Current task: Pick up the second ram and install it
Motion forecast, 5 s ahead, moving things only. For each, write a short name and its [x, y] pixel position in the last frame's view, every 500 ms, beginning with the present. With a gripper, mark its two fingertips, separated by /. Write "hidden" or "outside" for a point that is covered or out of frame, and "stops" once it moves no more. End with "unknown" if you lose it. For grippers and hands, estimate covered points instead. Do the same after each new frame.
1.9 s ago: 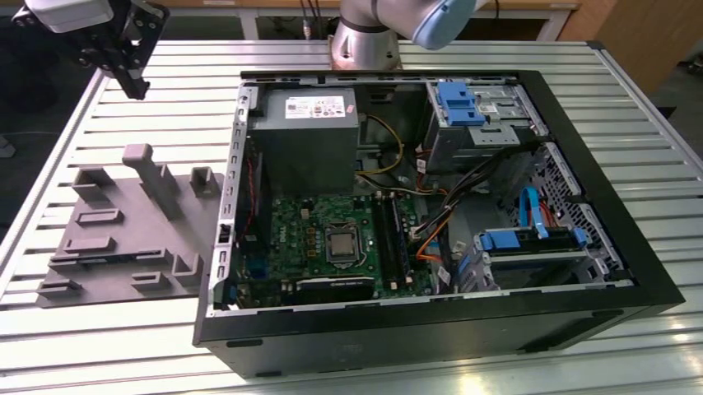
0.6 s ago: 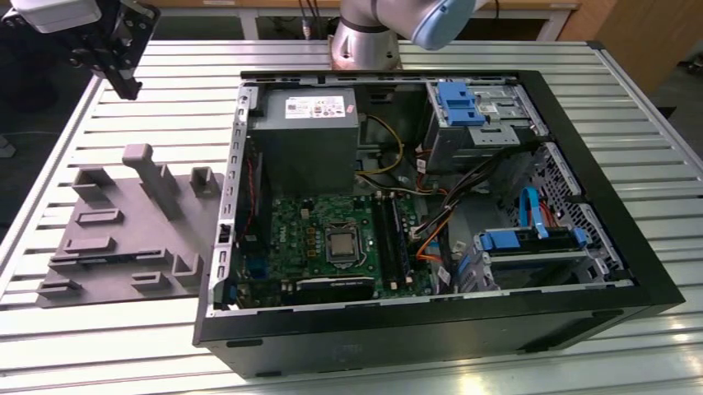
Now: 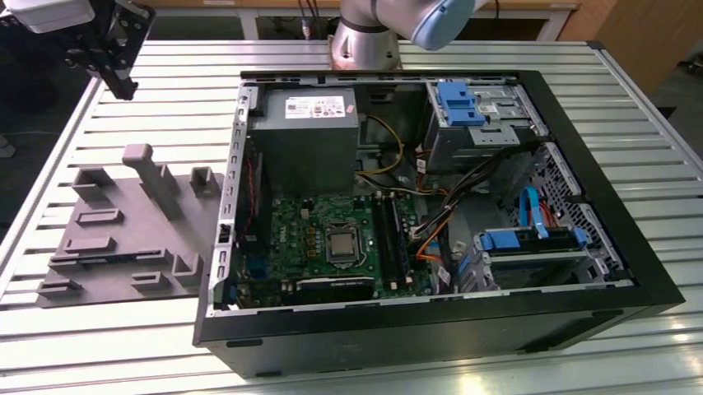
gripper: [128, 99]/[127, 99] [124, 99]/[124, 99] [121, 100]/[120, 100] [117, 100]/[116, 100] [113, 102]/[112, 102] [109, 105]/[108, 105] [106, 107]/[105, 107] [103, 110]/[102, 110] [100, 111]/[99, 111] [97, 112]/[96, 112] [93, 113]/[92, 113]

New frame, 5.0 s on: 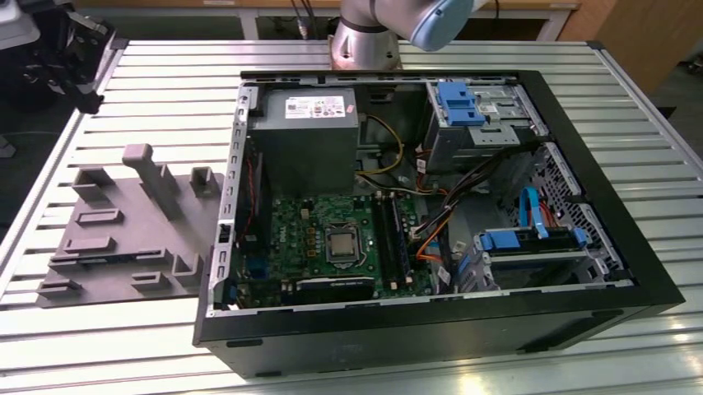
gripper: [93, 113]/[92, 113] [90, 114]/[89, 114] [87, 115]/[86, 115] [83, 116]/[82, 116] [79, 117]/[79, 117] [76, 118]/[75, 118] [72, 119]/[71, 119] [68, 121]/[67, 121] [65, 123]/[64, 123] [62, 126]/[61, 126] [59, 129]/[58, 129]

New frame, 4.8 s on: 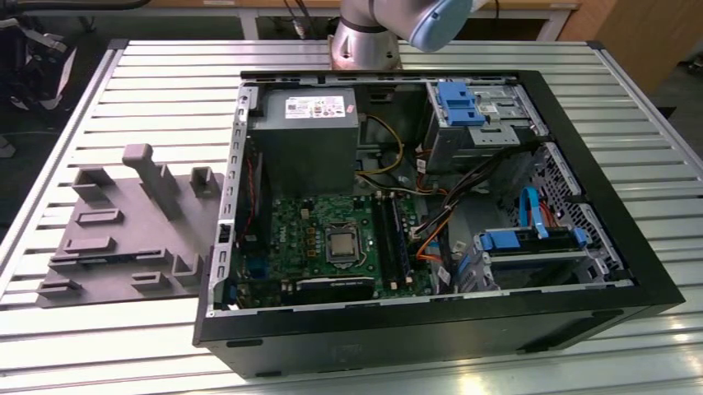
gripper: [60, 128]/[59, 128] [58, 131]/[57, 131] [56, 133]/[56, 133] [55, 135]/[54, 135] [53, 137]/[53, 137] [52, 139]/[51, 139] [50, 141]/[49, 141] [48, 143]/[47, 143] [46, 146]/[45, 146] [44, 149]/[44, 149] [43, 153]/[42, 153]

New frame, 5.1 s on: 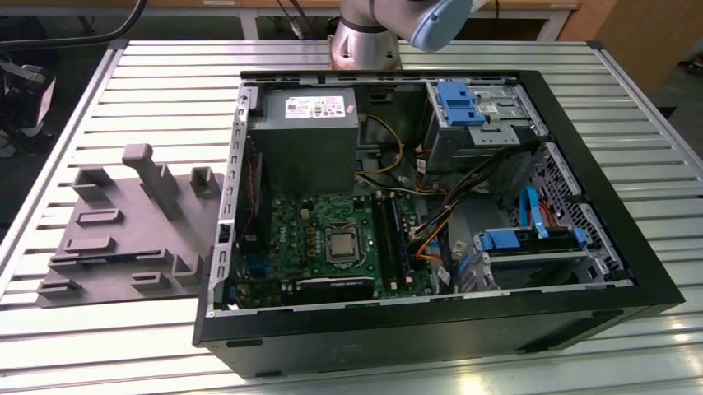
gripper: [43, 154]/[42, 154] [43, 159]/[42, 159] [44, 167]/[43, 167] [45, 172]/[44, 172] [47, 177]/[46, 177] [49, 181]/[48, 181] [51, 187]/[51, 187] [54, 192]/[53, 192] stops

